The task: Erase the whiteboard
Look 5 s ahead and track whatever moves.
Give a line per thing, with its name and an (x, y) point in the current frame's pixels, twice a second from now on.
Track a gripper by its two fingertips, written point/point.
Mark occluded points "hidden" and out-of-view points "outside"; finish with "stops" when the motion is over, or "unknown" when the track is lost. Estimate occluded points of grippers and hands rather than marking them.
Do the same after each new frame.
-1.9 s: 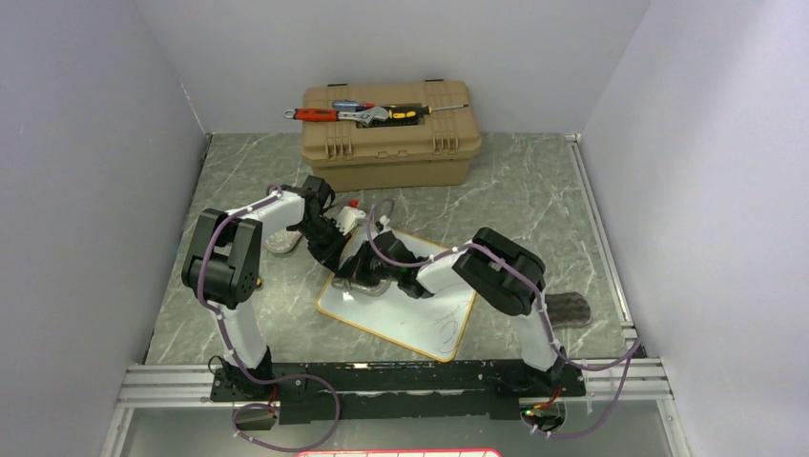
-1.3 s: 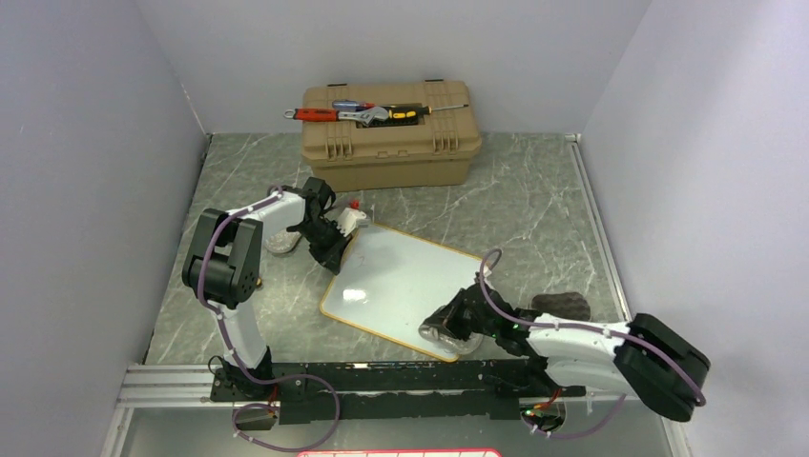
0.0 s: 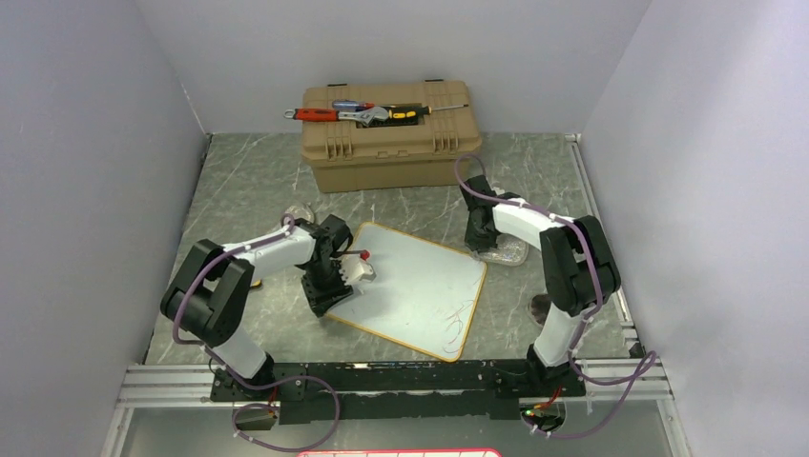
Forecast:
yellow-framed whiteboard: (407, 289) (402, 296) (404, 302) (406, 307) (409, 308) (412, 309) (408, 307) stops
silver-grey sponge eraser: (499, 251) (498, 265) (501, 264) (504, 262) (502, 272) (501, 283) (499, 306) (488, 274) (483, 268) (469, 263) (459, 259)
robot's left gripper: (316, 302)/(320, 315) (316, 277)/(321, 288) (335, 250)/(341, 263) (311, 308)/(314, 329) (313, 293)/(319, 316) (333, 249)/(341, 270) (363, 223)/(372, 240) (347, 227)/(359, 241) (360, 252)/(371, 263) (367, 253)/(372, 259) (367, 256)/(368, 257)
robot's right gripper: (476, 250)/(476, 250) (476, 261)/(476, 261) (482, 272)/(482, 272) (480, 264)/(480, 264) (480, 266)/(480, 266) (469, 294)/(470, 294) (474, 309)/(475, 309) (471, 269)/(471, 269) (458, 262)/(459, 262) (422, 249)/(422, 250) (447, 256)/(447, 256)

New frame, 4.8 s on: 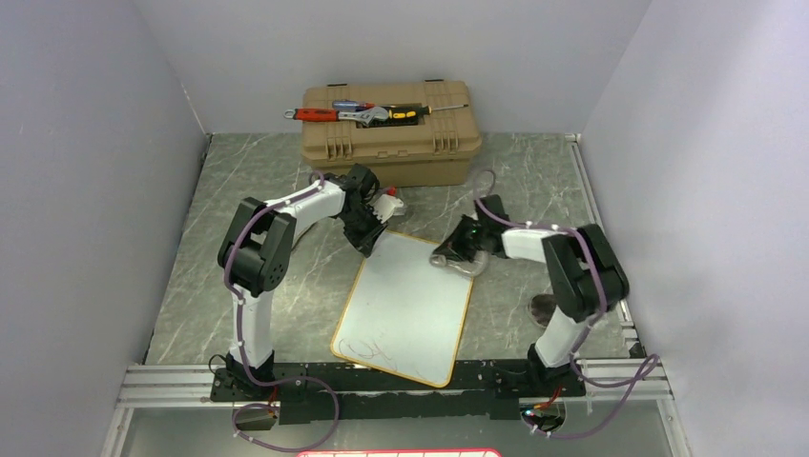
yellow-framed whiteboard: (406, 306) (406, 306) (406, 306) (406, 306) (406, 306) (406, 306) (406, 306) (406, 306) (429, 296) (434, 294) (421, 287)
silver-grey sponge eraser: (460, 260) (457, 256) (454, 253) (462, 261) (446, 269) (418, 267) (404, 284) (409, 306) (419, 313) (416, 312) (406, 297)
robot's left gripper: (367, 255)/(369, 257) (367, 256)/(368, 258) (367, 257)/(368, 259) (367, 256)/(368, 258) (367, 256)/(368, 258) (367, 256)/(368, 257) (366, 257)/(367, 258) (365, 258)/(366, 259) (365, 261)/(365, 261) (365, 263)/(365, 263) (345, 263)/(347, 265)
robot's right gripper: (437, 252)/(437, 253) (410, 244)/(410, 244) (458, 255)/(458, 255) (409, 239)/(410, 240) (439, 269)/(439, 269) (390, 264)/(390, 264) (372, 268)/(373, 268) (415, 315)/(415, 315) (368, 313)/(369, 313) (404, 315)/(404, 315) (369, 297)/(369, 297)

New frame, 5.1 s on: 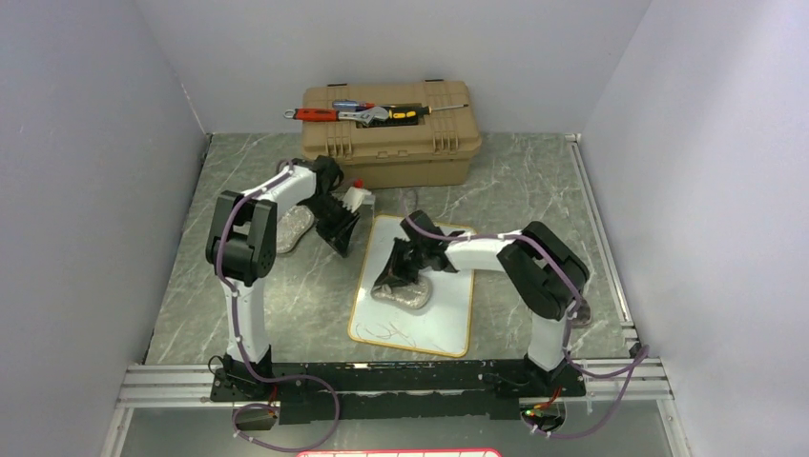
silver-grey sponge eraser: (402, 292) (447, 258) (502, 309) (486, 333) (456, 336) (427, 334) (431, 338) (403, 325) (428, 307) (477, 322) (477, 322)
robot's left gripper: (343, 253)/(346, 255) (342, 257)/(350, 263) (354, 274)/(362, 280) (358, 282)/(363, 285) (361, 289)/(362, 289) (361, 291)/(361, 291) (362, 294)/(362, 294) (361, 291)/(361, 291) (336, 242)/(356, 255) (340, 246)/(357, 269) (339, 265)/(356, 281)
robot's right gripper: (377, 284)/(378, 284) (428, 253)/(428, 253) (479, 312)/(480, 312) (462, 325)/(462, 325) (433, 335)/(434, 335) (376, 331)/(377, 331) (417, 340)/(417, 340) (371, 329)/(371, 329) (408, 291)/(409, 291) (455, 313)/(455, 314) (453, 314)/(454, 314)

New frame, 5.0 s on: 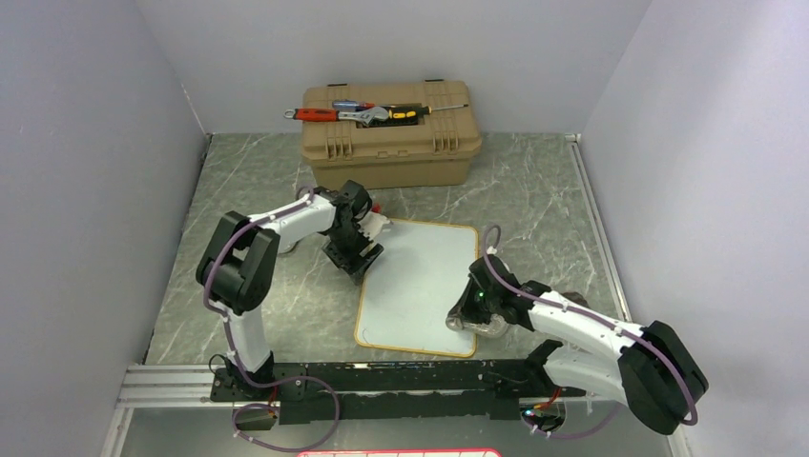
yellow-framed whiteboard: (418, 287) (419, 287) (419, 288) (420, 288) (420, 288) (420, 289) (418, 294) (417, 299) (415, 302) (407, 304) (405, 304)
silver-grey sponge eraser: (477, 322) (451, 323) (421, 332) (394, 334) (382, 333) (383, 333) (406, 340) (385, 334) (427, 349) (397, 336) (428, 332)
robot's left gripper: (341, 267)/(359, 283) (364, 276)/(371, 280) (365, 277)/(365, 277) (365, 277)/(365, 277) (365, 277)/(365, 277) (365, 277)/(365, 277) (365, 277)/(365, 277) (365, 277)/(365, 277) (364, 276)/(364, 276) (359, 273)/(359, 273) (358, 271)/(360, 272)
robot's right gripper: (452, 314)/(453, 314) (421, 317)/(421, 318) (357, 324)/(358, 324) (373, 338)/(374, 338) (381, 342)/(382, 342) (351, 335)/(352, 335) (382, 342)/(383, 342) (363, 335)/(364, 335) (408, 347)/(409, 347) (365, 338)/(365, 338) (406, 331)/(407, 331)

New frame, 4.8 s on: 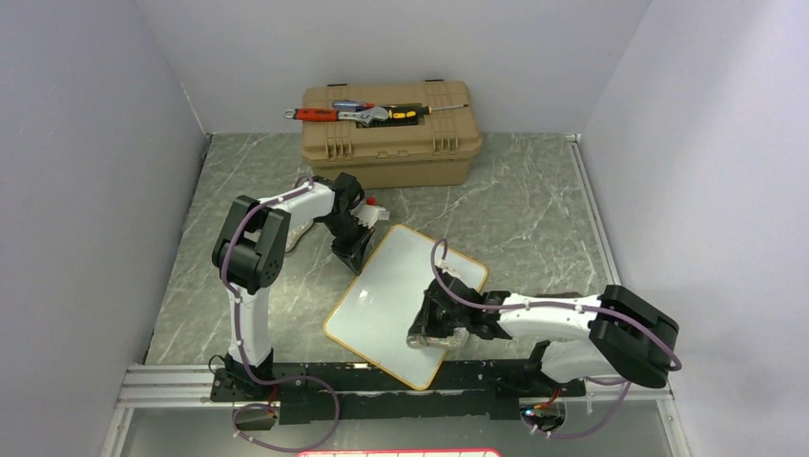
yellow-framed whiteboard: (407, 304) (401, 304) (410, 303) (413, 303) (413, 303) (413, 303) (409, 299) (395, 289) (381, 278) stops
silver-grey sponge eraser: (439, 336) (404, 323) (416, 324) (385, 310) (453, 328) (484, 332) (496, 326) (474, 304) (452, 281) (433, 299) (415, 320)
robot's left gripper: (359, 272)/(359, 272) (356, 270)/(357, 270) (362, 274)/(362, 274) (365, 277)/(365, 277) (359, 272)/(359, 272) (353, 265)/(360, 270) (353, 263)/(362, 268) (336, 248)/(346, 253) (336, 249)/(336, 249) stops
robot's right gripper: (412, 331)/(412, 331) (386, 327)/(387, 327) (386, 320)/(386, 320) (360, 308)/(361, 308) (427, 317)/(427, 318) (478, 330)/(479, 330) (470, 321)/(471, 321) (448, 272)/(448, 272) (434, 267)/(435, 268) (404, 331)/(405, 331) (387, 341)/(387, 341)

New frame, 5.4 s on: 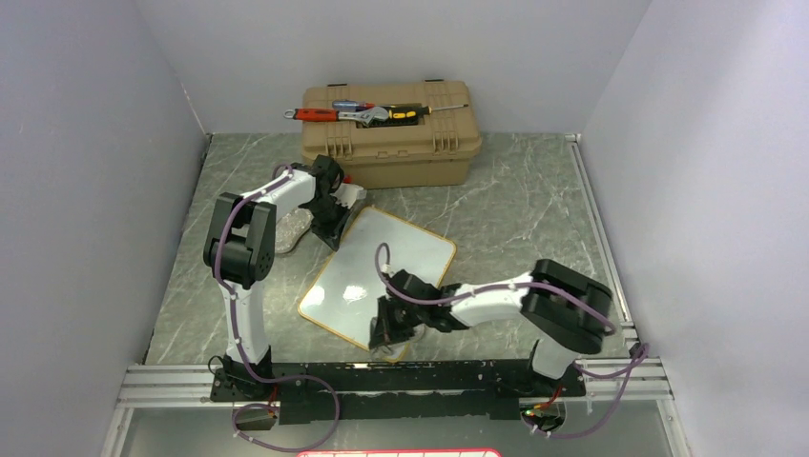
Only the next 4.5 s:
silver-grey sponge eraser: (398, 340) (402, 345) (400, 343) (396, 338) (387, 331) (394, 339) (421, 342) (428, 330) stops
robot's right gripper: (371, 345)/(372, 345) (384, 357)/(384, 357) (365, 341)/(365, 341) (371, 343)/(371, 343) (372, 336)/(372, 336) (372, 345)/(372, 345) (397, 345)/(398, 345) (396, 336)/(396, 336) (394, 345)/(394, 345) (415, 316)/(415, 316)

